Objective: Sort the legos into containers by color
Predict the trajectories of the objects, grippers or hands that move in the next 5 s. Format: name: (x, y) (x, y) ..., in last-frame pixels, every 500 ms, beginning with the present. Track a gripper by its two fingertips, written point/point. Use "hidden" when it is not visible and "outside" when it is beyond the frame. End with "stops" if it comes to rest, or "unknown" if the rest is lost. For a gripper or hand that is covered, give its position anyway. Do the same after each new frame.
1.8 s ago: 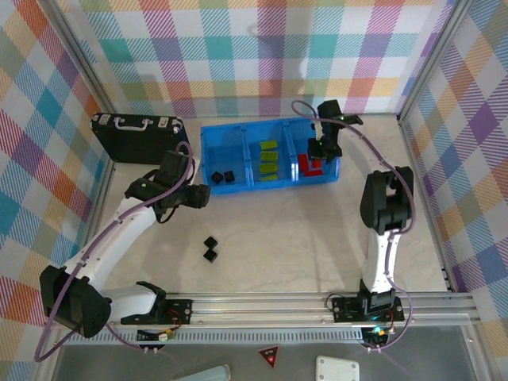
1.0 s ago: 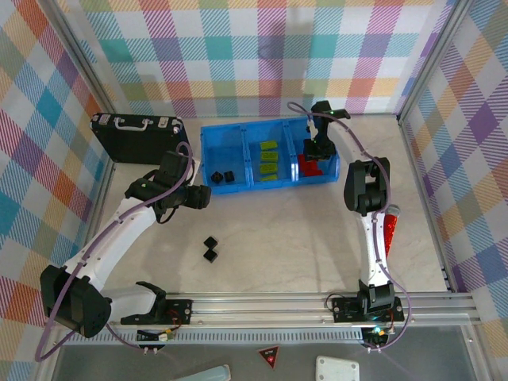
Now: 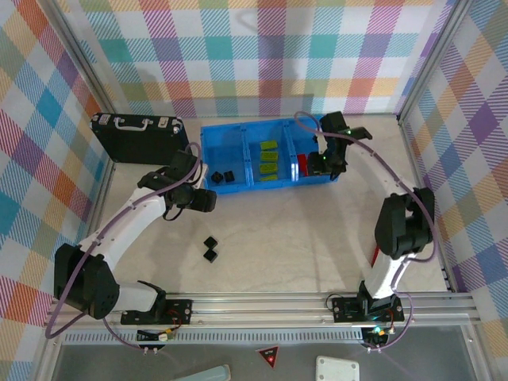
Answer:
black lego brick: (210, 243) (210, 243) (210, 243) (210, 243) (211, 242) (213, 240) hidden hidden hidden hidden (225, 162)
robot's left gripper: (189, 197)/(209, 201) (190, 212)/(210, 212) (194, 236)/(214, 230) (202, 246)/(222, 239) (209, 244)/(224, 239) (215, 242)/(225, 239) (217, 225)/(225, 224) (215, 194)/(223, 193) (220, 167)/(228, 166) (221, 159)/(228, 158) (221, 162)/(228, 161)
robot's right gripper: (313, 172)/(323, 172) (311, 193)/(321, 192) (309, 199)/(320, 199) (308, 201)/(319, 201) (308, 202)/(319, 202) (308, 203)/(318, 202) (308, 202)/(319, 202) (310, 203)/(320, 202) (312, 202)/(323, 202) (314, 205)/(325, 204) (314, 207)/(325, 206)

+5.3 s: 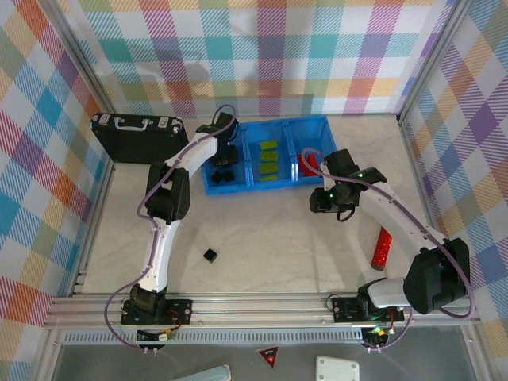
robot's left gripper: (221, 163)/(230, 161) (218, 154)/(229, 152) (209, 175)/(220, 173) (206, 211)/(220, 211) (201, 244)/(218, 243) (209, 254)/(223, 255) (212, 258)/(222, 260) (213, 257)/(222, 259) (220, 236)/(230, 237) (221, 205)/(230, 206) (221, 172)/(229, 172)
robot's right gripper: (314, 207)/(325, 207) (311, 209)/(322, 208) (304, 212)/(315, 211) (299, 213)/(310, 211) (297, 215)/(308, 213) (296, 216)/(308, 214) (296, 216)/(307, 214) (296, 216)/(307, 214) (297, 217)/(308, 215) (300, 216)/(312, 214) (303, 217)/(314, 215)

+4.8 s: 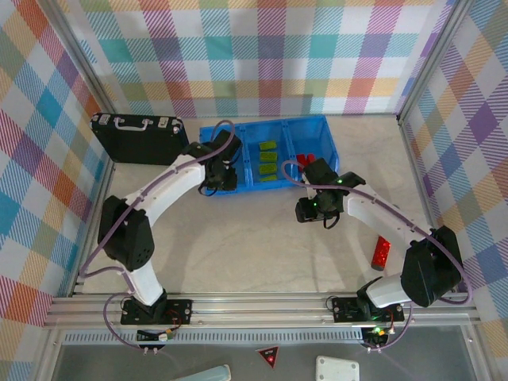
black lego brick: hidden hidden (228, 167) (235, 167) stops
robot's left gripper: (219, 185)/(228, 185) (228, 163)/(236, 162) (229, 166)/(236, 165) (229, 165)/(239, 163) (226, 147)/(238, 144) (194, 155)/(213, 153) (156, 187)/(186, 184) (149, 200)/(177, 196) (156, 188)/(183, 184) (162, 188)/(188, 185) (162, 186)/(188, 184)
robot's right gripper: (301, 217)/(313, 215) (305, 219)/(317, 217) (306, 220)/(319, 218) (307, 221)/(319, 219) (308, 219)/(322, 217) (310, 210)/(331, 206) (331, 199)/(360, 199) (350, 195)/(378, 200) (343, 181)/(370, 185) (337, 182)/(363, 183) (337, 181)/(363, 182)

